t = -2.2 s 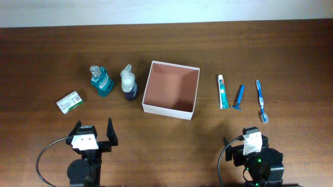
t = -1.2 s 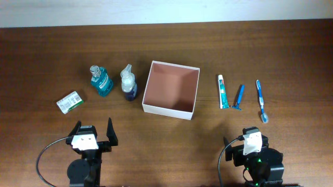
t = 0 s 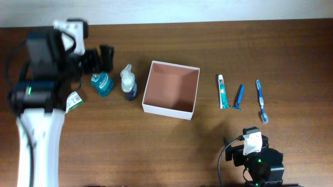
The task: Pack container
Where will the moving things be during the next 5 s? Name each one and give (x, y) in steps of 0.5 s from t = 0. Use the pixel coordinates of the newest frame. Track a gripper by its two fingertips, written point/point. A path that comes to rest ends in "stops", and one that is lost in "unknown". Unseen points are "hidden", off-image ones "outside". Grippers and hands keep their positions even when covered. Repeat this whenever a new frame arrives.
clear pump bottle with dark blue liquid: (129, 84) (129, 84) (129, 84) (130, 85) (127, 70) (148, 74) (169, 78) (189, 83) stops
teal mouthwash bottle: (101, 82) (101, 82) (101, 82) (101, 82) (101, 82) (101, 82) (101, 82) (101, 82) (101, 82) (101, 82) (114, 76)
robot's left gripper: (81, 51)/(111, 51) (114, 59)/(139, 59) (122, 79)/(137, 79) (125, 80)/(131, 80) (122, 61)/(132, 60) (178, 66)/(188, 70) (183, 75)/(197, 81) (158, 60)/(184, 70) (80, 53)/(109, 51) (84, 75)/(108, 75) (97, 78)/(105, 79)

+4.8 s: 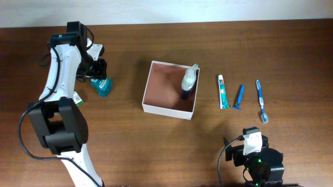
teal mouthwash bottle: (101, 82) (133, 68) (161, 70) (176, 84) (177, 84) stops
green and white soap box: (70, 102) (70, 102) (70, 102) (70, 102) (70, 102) (70, 102) (70, 102) (71, 106) (72, 109) (91, 80) (128, 78)
robot's left gripper: (94, 77)/(106, 78) (103, 61)/(113, 62) (163, 63)/(172, 67) (170, 76)/(186, 84) (127, 50)/(153, 58) (60, 69)/(87, 65) (61, 89)/(82, 91) (69, 101)/(85, 104) (73, 105)/(84, 107) (86, 76)/(98, 76) (148, 61)/(161, 64)

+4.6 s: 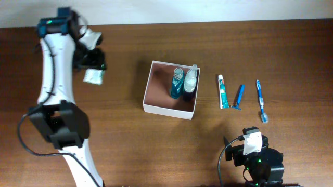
green and white soap box: (95, 74) (137, 79) (162, 82) stops
toothpaste tube: (223, 92) (223, 92) (223, 92) (223, 92) (223, 92) (223, 92) (223, 92) (223, 92) (226, 91) (231, 89) (183, 89)
robot's left gripper: (94, 67)/(107, 68) (157, 69)/(170, 72) (154, 75)/(176, 79) (132, 48)/(158, 50) (55, 31)/(93, 28) (50, 32)/(90, 29) stops
robot's right gripper: (225, 136)/(250, 130) (225, 136)/(250, 130) (225, 136)/(250, 130) (225, 136)/(250, 130) (225, 135)/(250, 128) (221, 122)/(244, 116) (221, 83)/(246, 85) (214, 86)/(230, 88) (221, 91)/(225, 92) (229, 88)/(229, 88) (180, 84)/(180, 84)

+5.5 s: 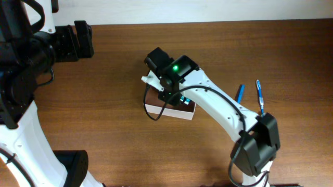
blue disposable razor: (239, 98) (239, 98) (239, 98) (239, 98) (238, 97) hidden hidden hidden (180, 102) stops
robot's right gripper: (171, 93)/(172, 91) (183, 78)/(195, 67) (242, 73)/(259, 75) (230, 88)/(241, 93) (237, 95)/(238, 96) (238, 70)/(238, 70) (172, 94)/(172, 94) (173, 100)/(175, 93) (239, 62)/(260, 60) (251, 94)/(268, 97) (255, 95)/(255, 95)

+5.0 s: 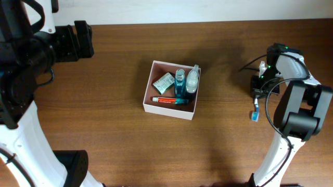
blue and white toothbrush: (256, 100) (233, 80) (210, 89) (188, 98) (170, 105) stops
robot's left gripper: (50, 32)/(90, 29) (50, 32)/(90, 29) (50, 32)/(90, 29) (50, 32)/(90, 29) (50, 32)/(90, 29) (50, 32)/(90, 29) (50, 32)/(90, 29) (50, 32)/(90, 29) (50, 32)/(90, 29) (50, 32)/(90, 29) (36, 68)/(77, 64)
robot's right gripper: (255, 95)/(255, 95) (229, 70)/(230, 70) (164, 89)/(164, 89) (163, 104)/(174, 80) (174, 97)/(195, 68) (244, 46)/(282, 38) (245, 95)/(279, 89) (227, 128)/(253, 123) (226, 130)/(251, 125) stops

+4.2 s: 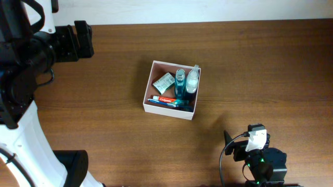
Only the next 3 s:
robot's left gripper: (50, 32)/(90, 29) (35, 42)/(78, 41) (61, 98)/(95, 95) (80, 124)/(108, 122) (83, 127)/(110, 125) stops

